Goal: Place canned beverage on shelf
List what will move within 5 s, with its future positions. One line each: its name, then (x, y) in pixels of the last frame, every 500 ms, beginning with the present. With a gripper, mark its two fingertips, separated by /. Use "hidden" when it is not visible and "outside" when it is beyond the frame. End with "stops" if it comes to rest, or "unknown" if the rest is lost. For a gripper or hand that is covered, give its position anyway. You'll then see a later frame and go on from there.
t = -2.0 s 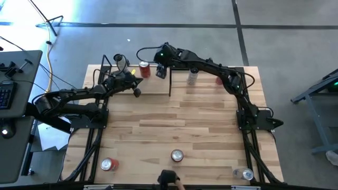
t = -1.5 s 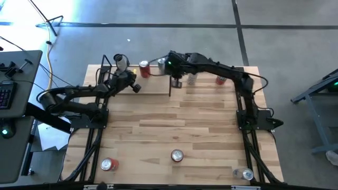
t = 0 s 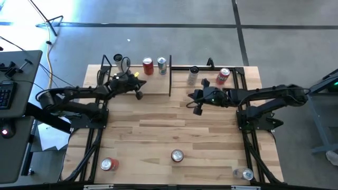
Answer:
red soda can with white lettering: (223, 76) (223, 76) (223, 76) (223, 76) (223, 76) (213, 84) (196, 96) (178, 105) (166, 107) (161, 108) (161, 108)
robot's right gripper: (188, 95)/(188, 95) (198, 90)/(200, 87) (214, 75)/(223, 70) (220, 72)/(229, 69) (220, 73)/(228, 71) (218, 78)/(224, 75) (204, 94)/(210, 89) (178, 104)/(182, 97) (161, 108)/(164, 100) (158, 109)/(161, 100) (159, 106)/(160, 95)

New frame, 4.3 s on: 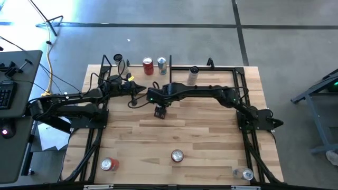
red soda can with white lettering: (161, 108) (161, 108) (161, 108) (160, 107) (157, 105) (155, 104) (155, 104) (148, 100) (144, 91) (139, 82) (137, 77)
robot's left gripper: (146, 88)/(146, 88) (146, 88)/(146, 88) (146, 87)/(146, 87) (148, 91)/(148, 91) (151, 94)/(152, 101) (154, 95)/(156, 106) (155, 96)/(157, 106) (149, 94)/(149, 103) (142, 80)/(142, 89) (137, 71)/(138, 79) (136, 69)/(138, 78)
robot's right gripper: (159, 109)/(162, 102) (156, 108)/(158, 98) (169, 101)/(169, 98) (169, 110)/(169, 110) (161, 106)/(161, 106) (160, 106)/(160, 106) stops

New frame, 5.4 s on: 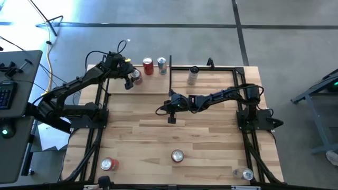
robot's left gripper: (136, 69)/(138, 78) (134, 68)/(137, 76) (133, 67)/(137, 76) (132, 63)/(137, 72) (126, 58)/(133, 66) (131, 73)/(133, 75) (125, 77)/(125, 77) (125, 68)/(125, 68) (128, 73)/(128, 73) (136, 81)/(136, 81) (137, 78)/(137, 78)

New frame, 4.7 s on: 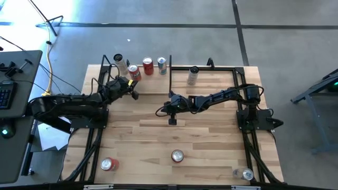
robot's left gripper: (138, 81)/(138, 81) (134, 77)/(134, 77) (129, 74)/(129, 74) (129, 71)/(129, 71) (130, 69)/(130, 69) (133, 75)/(133, 75) (138, 80)/(138, 80) stops
robot's right gripper: (161, 111)/(161, 111) (161, 111)/(161, 111) (161, 111)/(161, 111) (161, 111)/(161, 111) (161, 111)/(161, 111) (176, 108)/(176, 108) (197, 81)/(197, 80) (192, 76)/(199, 68) (191, 74)/(198, 66) (190, 73)/(195, 66) (189, 75)/(192, 68)

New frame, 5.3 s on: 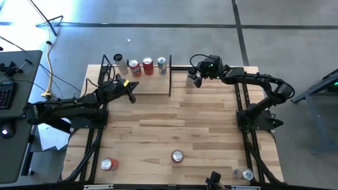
clear bottle with black cap: (191, 77) (191, 81) (183, 97) (162, 106) (149, 104) stops
robot's left gripper: (139, 82)/(139, 82) (139, 82)/(139, 82) (139, 83)/(139, 83) (140, 83)/(140, 83) (140, 84)/(140, 84) (140, 84)/(140, 84) (140, 83)/(140, 83) (143, 87)/(143, 87) (141, 89)/(142, 92) (146, 91)/(149, 102) (147, 93)/(149, 104)
robot's right gripper: (188, 76)/(192, 68) (187, 77)/(190, 71) (185, 97)/(189, 90) (159, 106)/(162, 98) (144, 102)/(148, 95) (143, 102)/(148, 93) (142, 102)/(145, 92) (157, 104)/(157, 103) (179, 105)/(179, 105) stops

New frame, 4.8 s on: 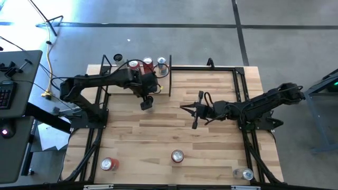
clear bottle with black cap: (149, 104) (149, 104) (149, 104) (149, 104) (149, 104) (149, 104) (145, 100) (130, 89) (122, 79) stops
robot's left gripper: (147, 93)/(149, 104) (146, 91)/(149, 102) (146, 92)/(150, 102) (146, 92)/(150, 102) (147, 92)/(150, 103) (147, 93)/(150, 103) (143, 93)/(145, 102) (126, 81)/(130, 89) (116, 73)/(120, 80) stops

